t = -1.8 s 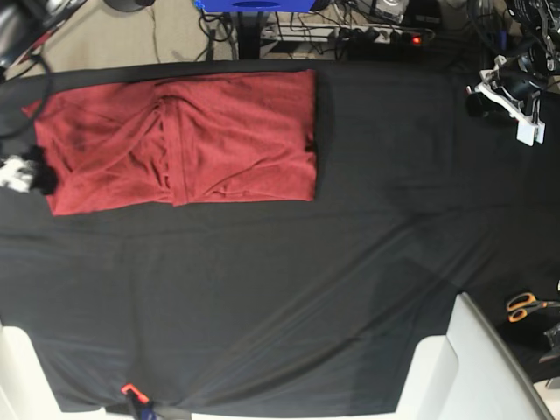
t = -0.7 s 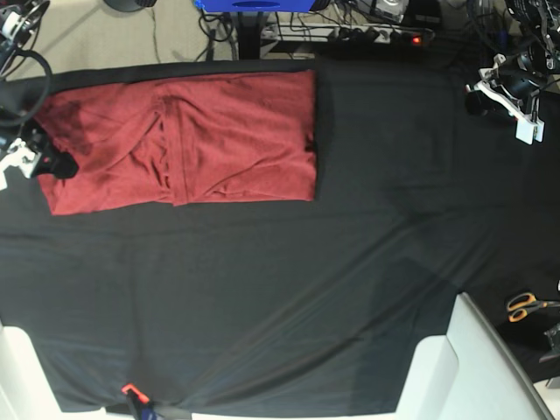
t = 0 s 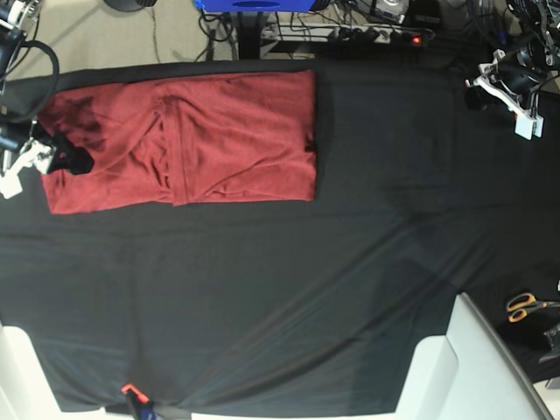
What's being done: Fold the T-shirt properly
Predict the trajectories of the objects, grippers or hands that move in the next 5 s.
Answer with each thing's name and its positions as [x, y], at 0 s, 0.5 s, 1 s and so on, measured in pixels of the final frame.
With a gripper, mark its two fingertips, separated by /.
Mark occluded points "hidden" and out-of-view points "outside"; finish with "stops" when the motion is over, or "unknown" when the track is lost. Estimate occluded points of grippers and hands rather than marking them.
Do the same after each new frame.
robot's right gripper: [88, 163]/[69, 147] [89, 161]/[70, 145] [31, 193]/[5, 175] [92, 173]/[90, 173] [114, 188]/[113, 188] [101, 176]/[101, 176] [82, 160]/[81, 160] [77, 181]/[77, 181] [83, 129]/[82, 129] [85, 140]/[84, 140] [30, 176]/[15, 172]

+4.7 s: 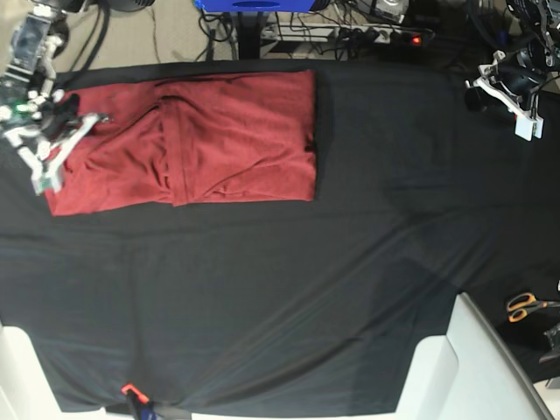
red T-shirt: [182, 140] [182, 140] [182, 140] [183, 140] [185, 140] [186, 140] [187, 140] [192, 140] [202, 139] [211, 139] [227, 138]
robot's left gripper: [472, 109]/[472, 109] [475, 99]/[475, 99] stops
robot's right gripper: [76, 146]/[75, 146] [21, 166]/outside [59, 168]/[38, 148] [88, 168]/[66, 152] [98, 156]/[80, 145] [115, 154]/[98, 145] [108, 151]/[96, 145] [101, 139]/[100, 138] [105, 147]/[104, 146] [126, 169]/[125, 169] [207, 154]/[205, 154]

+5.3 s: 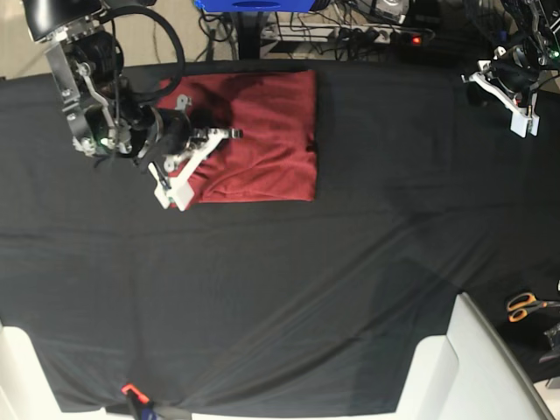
red T-shirt: [240, 137] [248, 137] [249, 137] [250, 137] stops
robot's left gripper: [474, 102]/[474, 103] [471, 96]/[471, 96] [471, 96]/[471, 96] [452, 95]/[452, 95] [451, 95]/[450, 95] [447, 94]/[446, 94] [445, 93]/[444, 93] [444, 93]/[444, 93] [445, 93]/[445, 93] [447, 94]/[447, 94] [449, 101]/[449, 101]
robot's right gripper: [225, 147]/[223, 147] [250, 140]/[248, 140] [254, 131]/[252, 130] [277, 128]/[275, 128] [258, 135]/[256, 136] [276, 149]/[274, 150] [273, 158]/[271, 159] [299, 140]/[275, 152] [333, 125]/[302, 138] [368, 147]/[331, 160] [240, 140]/[239, 140]

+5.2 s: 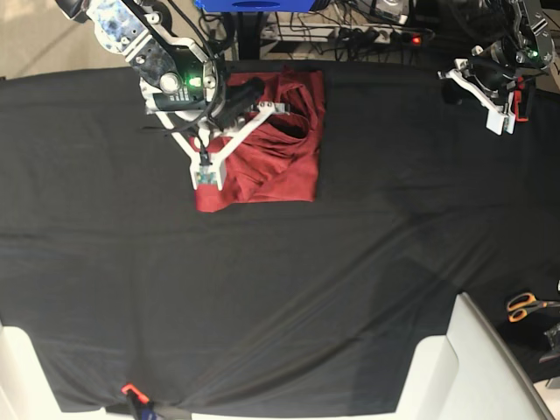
robot's right gripper: [233, 133]/[232, 133] [216, 130]/[215, 130] [236, 151]/[235, 151] [229, 119]/[228, 119] [222, 128]/[221, 127] [214, 125]/[214, 125] [231, 141]/[231, 141] [240, 161]/[239, 161] [282, 182]/[281, 182] [313, 239]/[312, 239] [230, 130]/[229, 130]

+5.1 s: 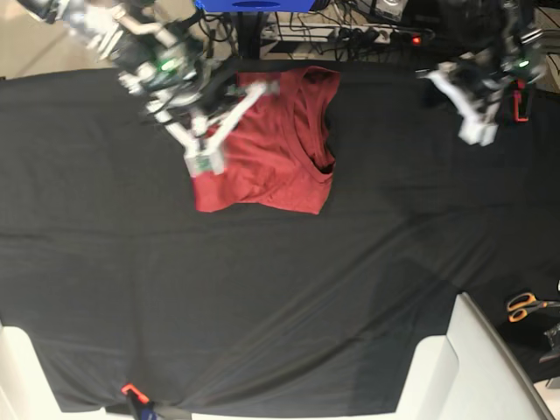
red T-shirt: [259, 139] [259, 139] [259, 139] [258, 140] [259, 142] [265, 150] [270, 158] [261, 174] [253, 189] [263, 196] [263, 199]
robot's left gripper: [428, 106]/[427, 106] [390, 128]/[390, 128] [384, 143]/[345, 122] [317, 145]/[282, 129] [277, 143]/[246, 128] [263, 136]/[259, 132] [274, 157]/[274, 150] [270, 213]/[271, 206] [258, 210]/[258, 204] [268, 212]/[268, 205] [276, 231]/[275, 200]
robot's right gripper: [240, 127]/[239, 127] [248, 98]/[247, 98] [226, 114]/[226, 115] [161, 147]/[161, 147] [102, 156]/[102, 156] [83, 158]/[83, 158] [83, 158]/[83, 158] [82, 156]/[82, 155] [82, 155]/[81, 155] [89, 153]/[88, 152] [90, 152]/[90, 151]

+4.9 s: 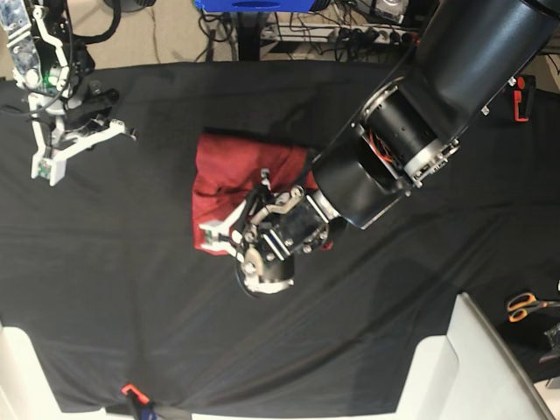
red T-shirt: [263, 197] [264, 208] [264, 212] [263, 211] stops
robot's left gripper: [270, 218]/[269, 203] [284, 275]/[282, 230] [285, 288]/[283, 242] [277, 293]/[278, 245] [334, 251]/[334, 251] [414, 154]/[414, 154] [395, 107]/[395, 107] [401, 133]/[368, 121] [355, 151]/[329, 144] [325, 158]/[300, 151] [313, 149]/[310, 148]
robot's right gripper: [90, 152]/[89, 151] [90, 151]/[90, 151] [90, 153]/[90, 153] [89, 160]/[89, 160] [98, 156]/[98, 156] [156, 158]/[156, 158] [196, 133]/[177, 129] [214, 128]/[187, 126] [214, 154]/[189, 149] [213, 163]/[188, 157] [204, 157]/[195, 155]

